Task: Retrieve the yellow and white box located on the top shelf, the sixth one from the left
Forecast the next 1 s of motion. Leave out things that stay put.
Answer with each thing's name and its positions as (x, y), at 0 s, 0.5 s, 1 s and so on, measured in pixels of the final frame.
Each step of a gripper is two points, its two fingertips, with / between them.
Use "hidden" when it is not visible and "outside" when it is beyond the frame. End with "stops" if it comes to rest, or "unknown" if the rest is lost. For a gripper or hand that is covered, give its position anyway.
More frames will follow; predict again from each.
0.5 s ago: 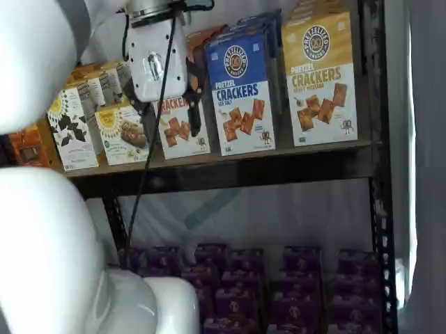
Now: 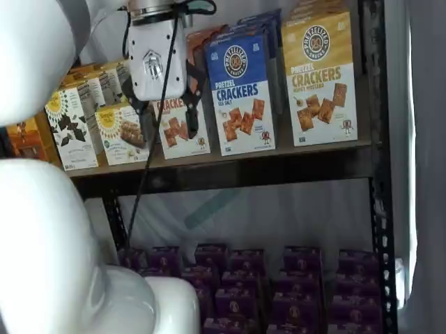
robot gripper: (146, 143)/(192, 138) (171, 135)/(217, 124) (208, 113)/(254, 102)

